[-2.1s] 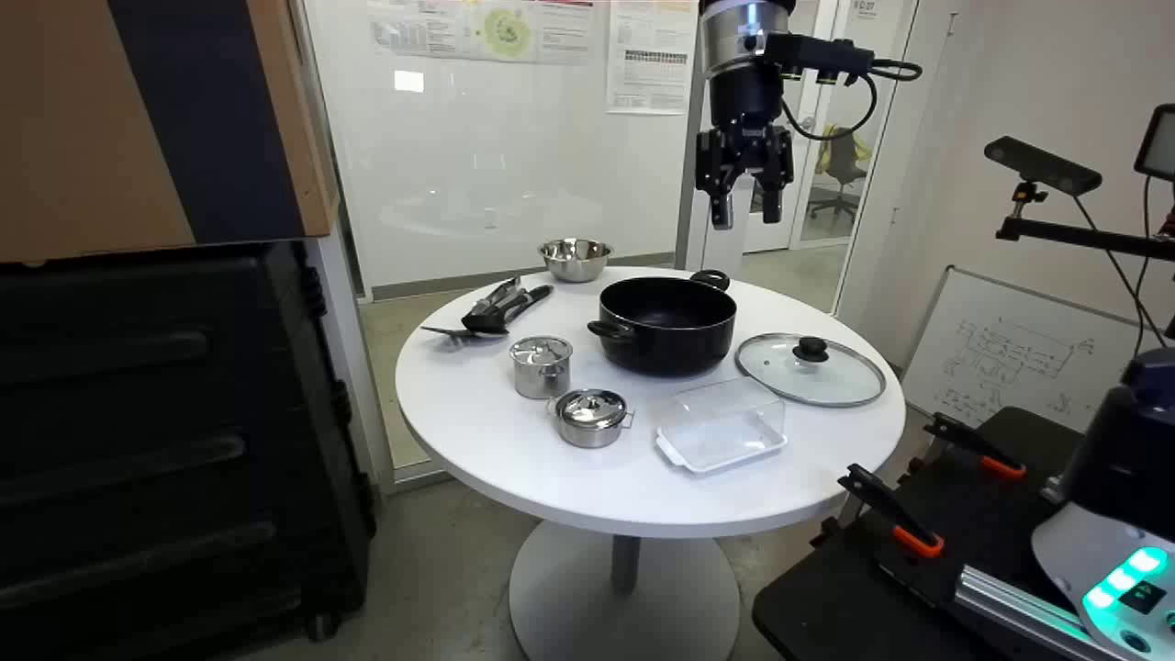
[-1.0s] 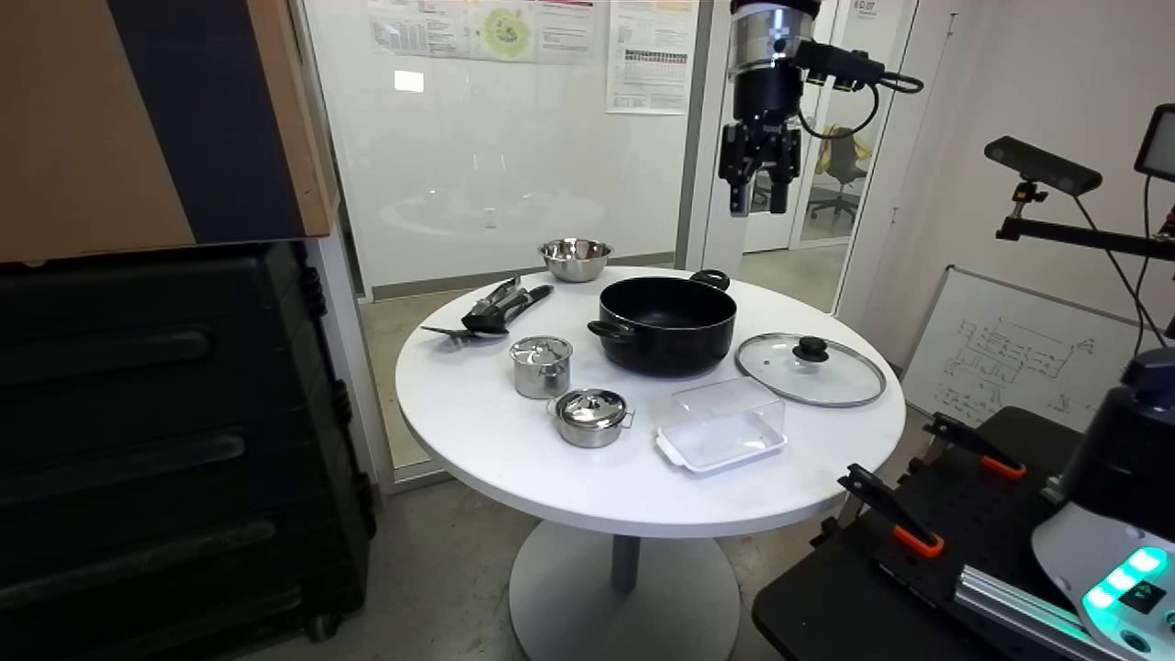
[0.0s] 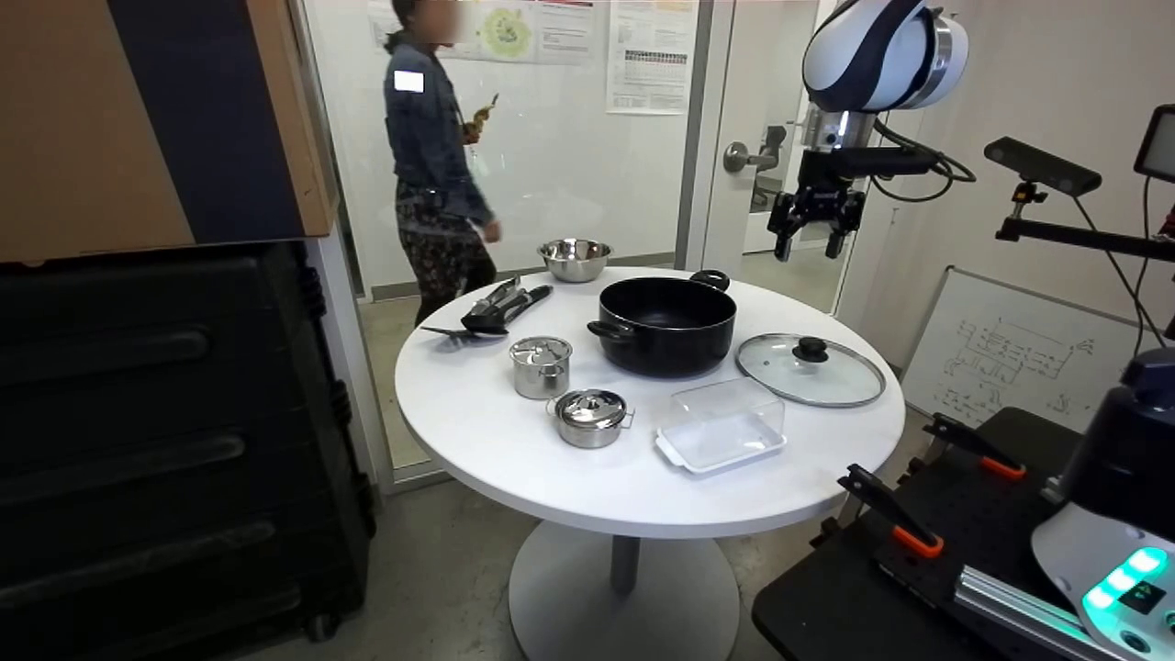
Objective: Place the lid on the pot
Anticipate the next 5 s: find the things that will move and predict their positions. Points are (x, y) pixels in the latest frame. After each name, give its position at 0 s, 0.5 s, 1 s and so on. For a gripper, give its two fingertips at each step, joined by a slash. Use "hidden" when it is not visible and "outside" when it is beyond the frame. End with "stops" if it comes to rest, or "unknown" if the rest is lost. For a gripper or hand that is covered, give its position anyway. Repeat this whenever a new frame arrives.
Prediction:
glass lid with black knob: (810, 369) (810, 369) (810, 369) (810, 369) (810, 369) (810, 369) (810, 369) (809, 368) (805, 366) (806, 355) (817, 313)
gripper: (829, 257)/(783, 261) (841, 264)/(791, 264) (882, 281)/(826, 274) (877, 314)/(822, 304) (852, 333)/(799, 320) (837, 336)/(787, 320) (841, 345)/(791, 329) (837, 357)/(788, 343) (820, 353)/(791, 344) (819, 347)/(793, 339) (848, 296)/(819, 287)

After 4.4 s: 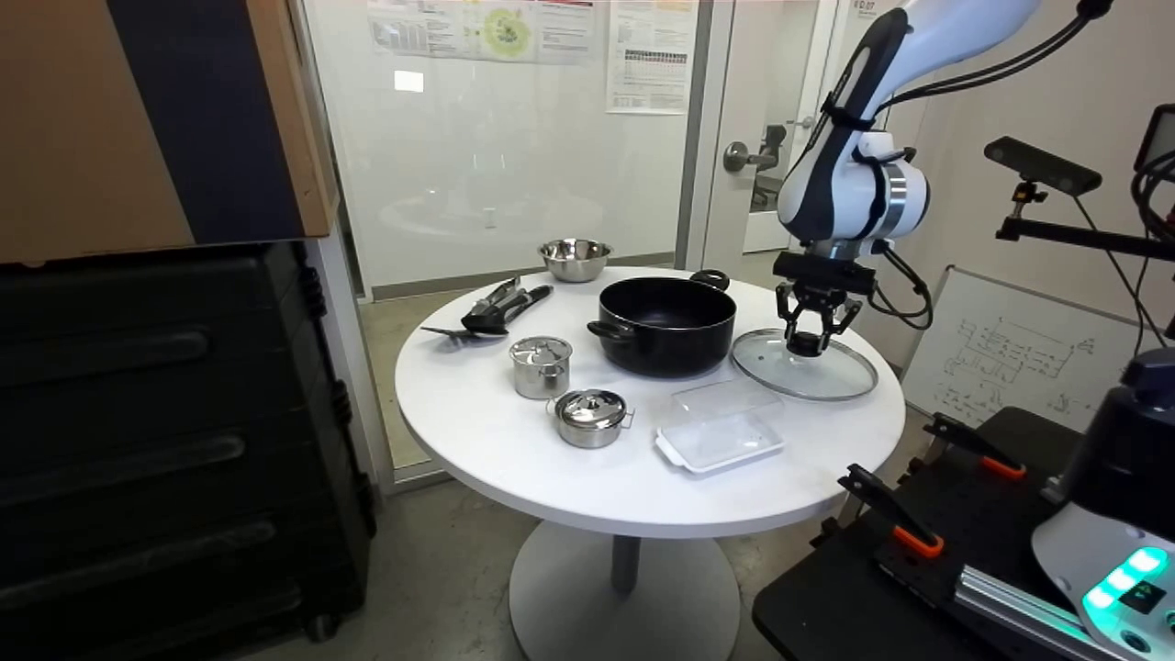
glass lid with black knob: (804, 364) (815, 321) (814, 281) (738, 257) (752, 285) (759, 301) (740, 284) (715, 277) (690, 275) (677, 282) (667, 287)
gripper: (818, 350)/(792, 342) (841, 307)/(812, 299) (837, 268)/(808, 259) (757, 243)/(728, 233) (764, 260)/(735, 251) (781, 292)/(751, 285) (759, 270)/(730, 262) (728, 254)/(701, 248) (706, 259)/(680, 253) (691, 267)/(666, 260) (681, 272)/(656, 266)

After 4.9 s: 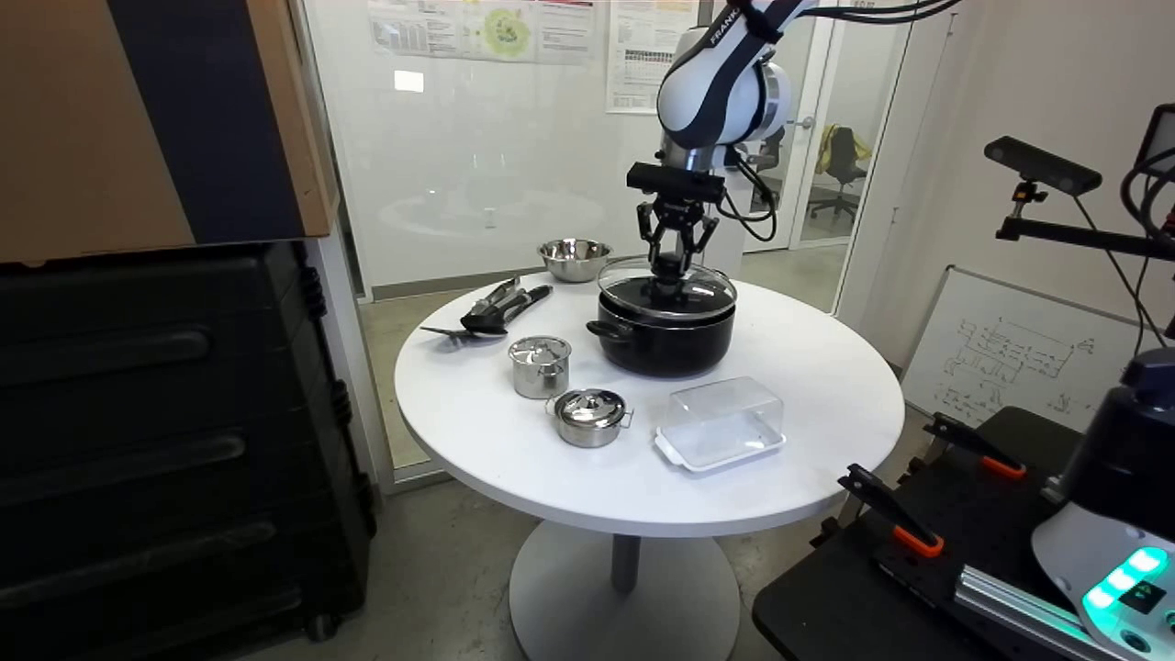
gripper: (681, 272)/(657, 266) (682, 278)/(657, 272) (687, 279)/(662, 273) (686, 279)/(661, 273) (684, 279)/(659, 272) (678, 275)/(654, 268) (680, 279)/(656, 273) (683, 282)/(659, 275) (681, 284)/(657, 278) (690, 282)/(650, 271) (697, 252)/(652, 237)

